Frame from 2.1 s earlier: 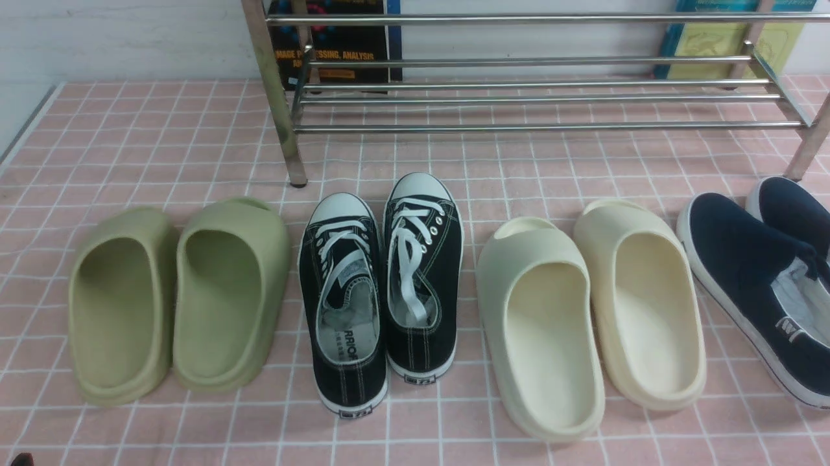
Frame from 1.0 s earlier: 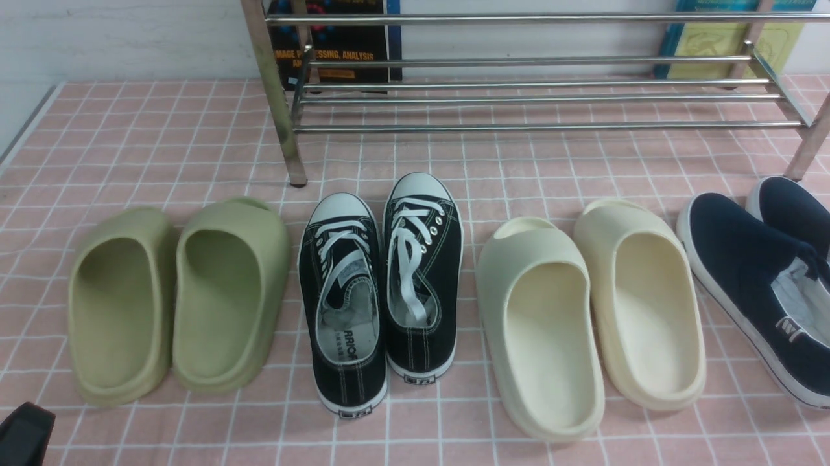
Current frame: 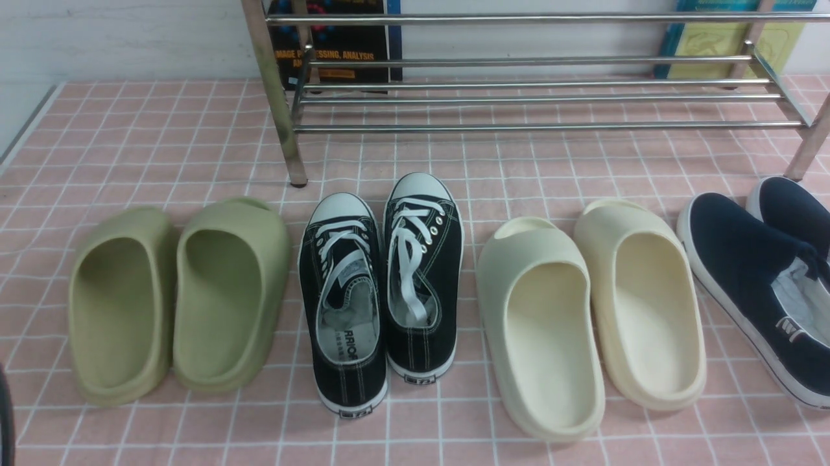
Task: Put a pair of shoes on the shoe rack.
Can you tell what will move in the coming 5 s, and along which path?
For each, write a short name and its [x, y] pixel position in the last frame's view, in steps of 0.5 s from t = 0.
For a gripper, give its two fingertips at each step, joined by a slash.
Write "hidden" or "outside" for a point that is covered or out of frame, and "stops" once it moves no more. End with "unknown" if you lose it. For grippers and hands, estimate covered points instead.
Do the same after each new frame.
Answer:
black lace-up sneaker: [345, 306] [345, 306] [345, 306] [347, 293] [358, 231] [369, 169] [376, 126] [374, 112] [373, 105] stops
robot's left gripper: outside [122, 338]/[176, 349] [302, 329]/[364, 332] [324, 321]/[326, 321] [317, 244]/[319, 244] [359, 128]/[361, 128] [358, 102]/[360, 102] [358, 91]/[361, 89] [357, 100]/[382, 87] [313, 48]/[336, 47] [361, 168]/[361, 168]

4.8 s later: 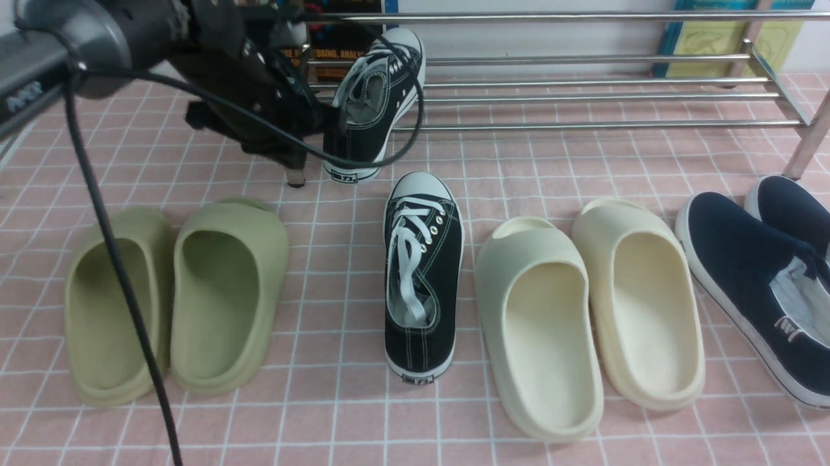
black lace-up sneaker: [373, 106] [382, 96] stops
black lace-up sneaker: [421, 277] [421, 277] [421, 277] [421, 277] [421, 277] [421, 274] [464, 158] [466, 140] [463, 101] stops
robot's left gripper: [329, 156]/[329, 156] [387, 131]/[388, 131] [380, 120]/[393, 117] [313, 116]/[370, 120] [375, 292]/[427, 298] [413, 308]/[417, 308] [434, 181]/[435, 181] [447, 147]/[448, 147] [456, 103]/[459, 103] [438, 95]/[467, 89] [437, 164]/[440, 165]

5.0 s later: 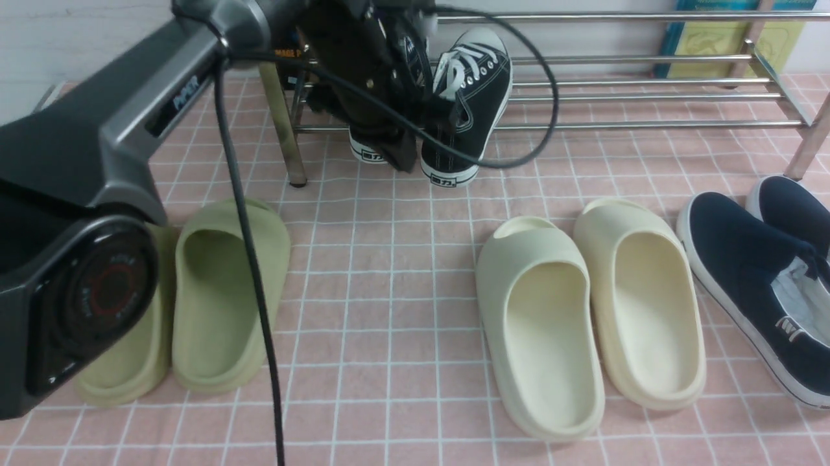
robot's left gripper: [437, 164]/[440, 165] [482, 163]/[482, 163] [482, 153]/[482, 153] outside outside outside outside outside [32, 452]/[33, 452] stops

